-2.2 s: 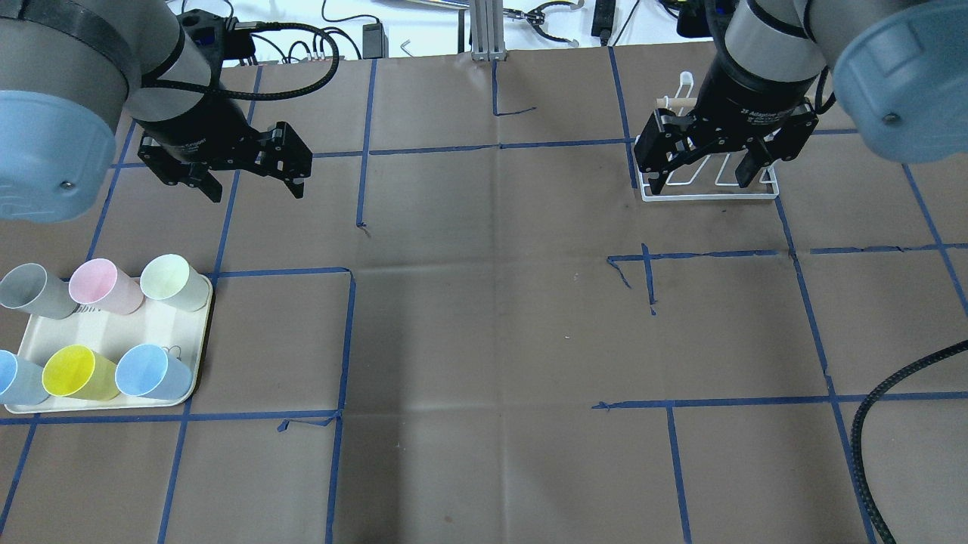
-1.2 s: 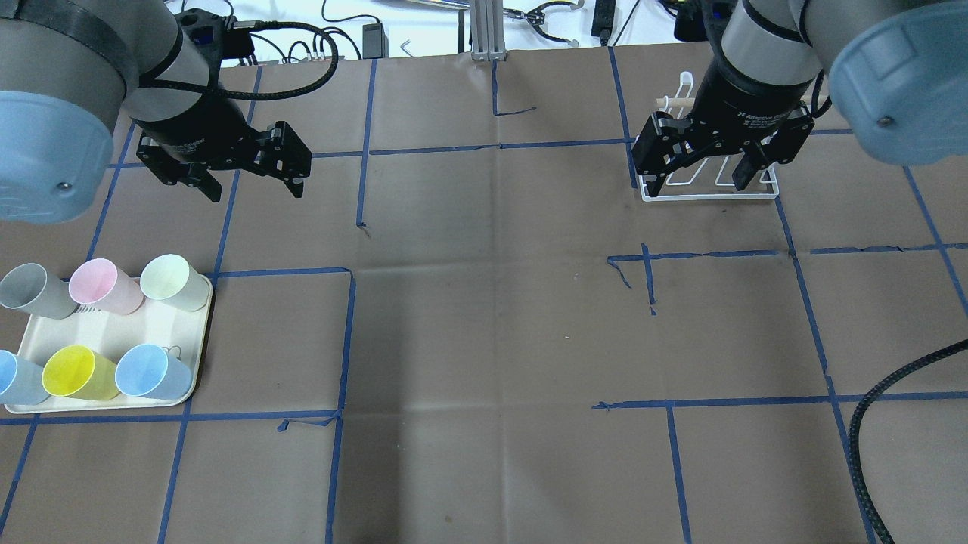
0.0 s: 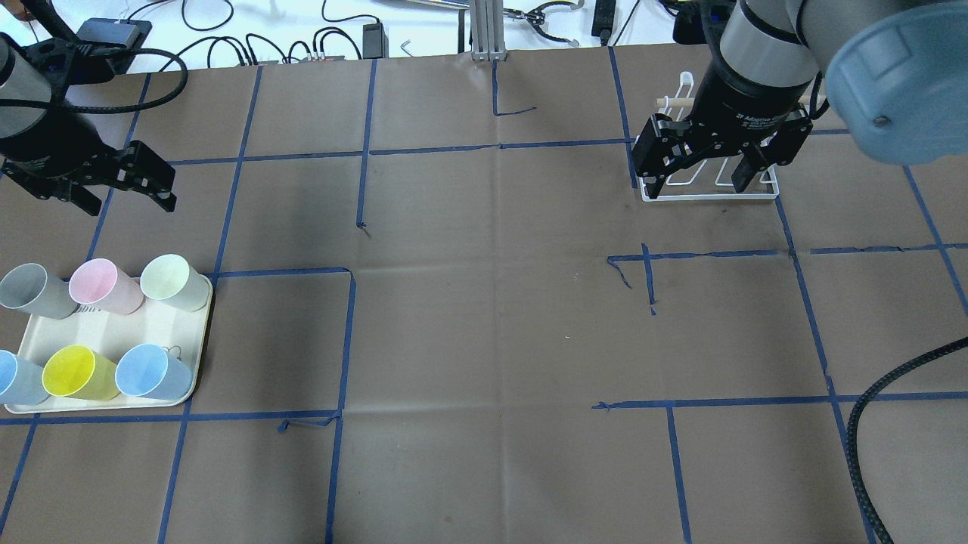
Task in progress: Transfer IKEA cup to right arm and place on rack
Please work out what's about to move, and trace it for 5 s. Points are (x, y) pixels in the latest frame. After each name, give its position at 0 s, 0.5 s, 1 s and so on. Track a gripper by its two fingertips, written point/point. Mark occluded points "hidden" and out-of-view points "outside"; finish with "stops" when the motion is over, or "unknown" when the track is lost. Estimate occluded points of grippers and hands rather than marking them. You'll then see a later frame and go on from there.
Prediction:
white plastic cup: (175, 283) (175, 283) (175, 283) (175, 283) (175, 283) (173, 282) (170, 281) (141, 250) (154, 189) (178, 131) (237, 89)
robot's left gripper: (103, 210)/(172, 206) (100, 232)/(162, 229) (139, 263)/(196, 261) (158, 275)/(212, 273) (164, 279)/(217, 277) (169, 278)/(209, 276) (185, 273)/(187, 273) (153, 237)/(155, 237) (128, 174)/(129, 174) (190, 116)/(192, 115) (242, 64)/(244, 64)

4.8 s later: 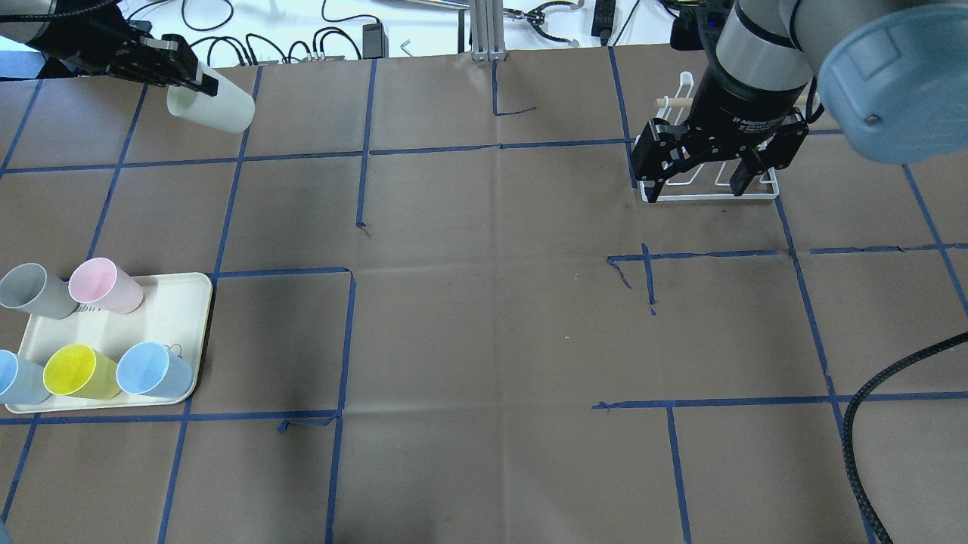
white plastic cup: (210, 101) (275, 70) (335, 87) (393, 114) (442, 144) (443, 148) stops
robot's left gripper: (223, 80)/(224, 80) (272, 63)/(273, 63) (354, 105)/(355, 106) (420, 135)/(421, 136) (437, 168)/(438, 169) stops
robot's right gripper: (652, 196)/(730, 190) (635, 179)/(710, 176) (587, 111)/(655, 132) (554, 58)/(606, 109) (551, 31)/(582, 101) (556, 84)/(569, 153) (554, 99)/(564, 168) (526, 147)/(530, 218) (501, 149)/(505, 220) (479, 141)/(485, 212) (468, 130)/(476, 200)

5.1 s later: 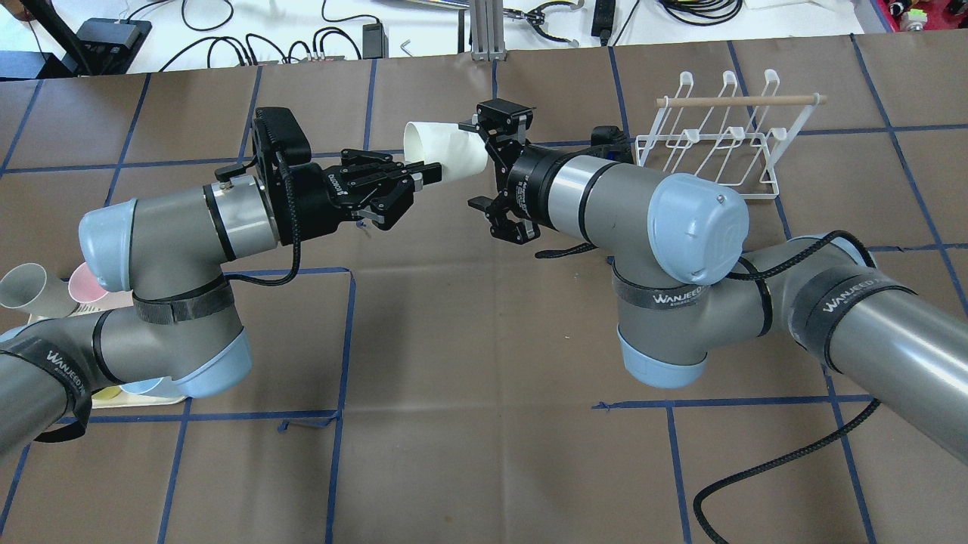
white plastic cup: (446, 151) (445, 151) (444, 150) (442, 145) (442, 145) (441, 147) (439, 147) (439, 147) (448, 134) (492, 109) (553, 87)
robot's left gripper: (439, 169)/(440, 170) (439, 169)/(440, 170) (439, 168)/(440, 169) (437, 162)/(438, 163) (437, 162)/(438, 163) (437, 161)/(438, 162) (436, 159)/(437, 161) (422, 147)/(443, 168) (390, 134)/(425, 168) (327, 116)/(366, 140) (274, 115)/(324, 122)
robot's right gripper: (467, 128)/(474, 198) (455, 117)/(464, 186) (454, 116)/(463, 184) (456, 112)/(464, 180) (449, 110)/(458, 179) (447, 114)/(454, 174) (444, 118)/(450, 168) (443, 116)/(450, 167) (446, 107)/(452, 157) (501, 65)/(509, 115) (552, 46)/(573, 86)

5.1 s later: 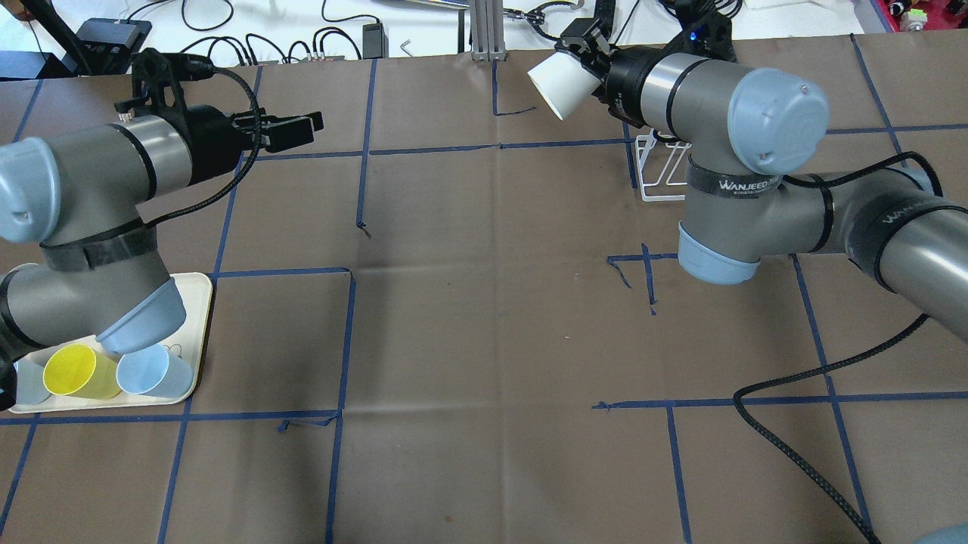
white plastic cup: (564, 83) (614, 76) (671, 45) (684, 31) (692, 42) (690, 63) (681, 85) (679, 97) stops
robot's left gripper: (268, 116)/(319, 119) (237, 127)/(298, 126) (209, 156)/(280, 150) (178, 187)/(256, 183) (115, 227)/(194, 221) (63, 293)/(135, 287) (80, 333)/(148, 328) (100, 345)/(165, 344) (130, 360)/(191, 363) (134, 372)/(192, 372) (139, 378)/(191, 378)
robot's right gripper: (563, 44)/(587, 81) (612, 35)/(651, 52) (660, 8)/(703, 14) outside (683, 12)/(725, 11) (680, 33)/(720, 32) (670, 44)/(713, 46) (663, 44)/(718, 46) (669, 8)/(728, 10) outside/(699, 5) outside/(633, 46)

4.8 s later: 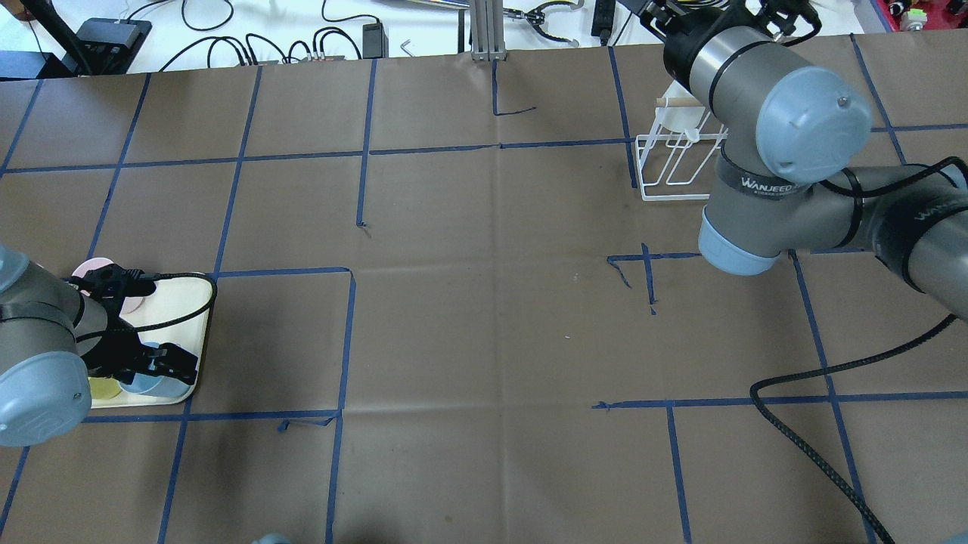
light blue plastic cup: (153, 372) (149, 369) (132, 358) (101, 330) (66, 263) (113, 173) (199, 88) (246, 32) (283, 33) (339, 57) (395, 95)
robot's left gripper: (136, 377)/(192, 377) (153, 382)/(184, 381) (163, 374)/(164, 374) (119, 328)/(121, 328) (71, 257)/(73, 257) (119, 170)/(120, 170) (206, 70)/(207, 69) (238, 17)/(238, 17) (288, 35)/(289, 35) (350, 78)/(351, 79) (395, 116)/(396, 117)
robot's right gripper: outside/(673, 28) (545, 6)/(569, 71) (533, 20)/(539, 91) (531, 38)/(536, 106) (531, 42)/(536, 110) (531, 43)/(536, 110) (531, 48)/(536, 114) (532, 57)/(538, 122) (530, 59)/(536, 125) (498, 71)/(507, 137) (474, 76)/(486, 143)

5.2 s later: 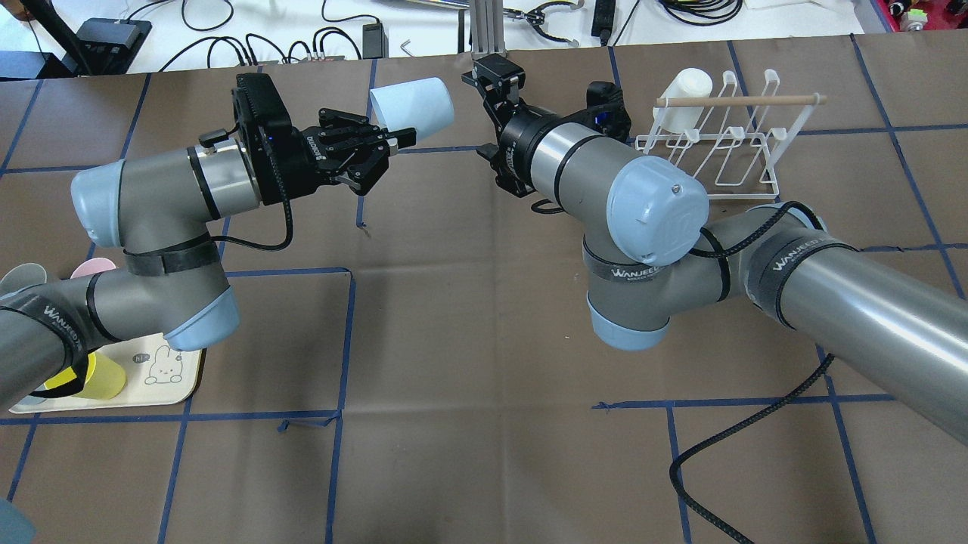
robot's left gripper: (413, 132)/(414, 134) (425, 139)/(426, 140) (425, 137)/(426, 139) (426, 138)/(427, 140) (426, 139)/(427, 140) (427, 139)/(428, 140) (426, 138)/(427, 139) (426, 136)/(427, 138) (421, 130)/(431, 142) (396, 117)/(428, 156) (340, 102)/(373, 135)
robot's right gripper: (471, 78)/(483, 145) (462, 84)/(476, 150) (457, 80)/(472, 147) (445, 75)/(462, 142) (433, 72)/(449, 139) (430, 76)/(447, 141) (429, 81)/(444, 139) (429, 85)/(441, 132) (428, 85)/(440, 132) (427, 84)/(439, 131) (440, 75)/(452, 122)

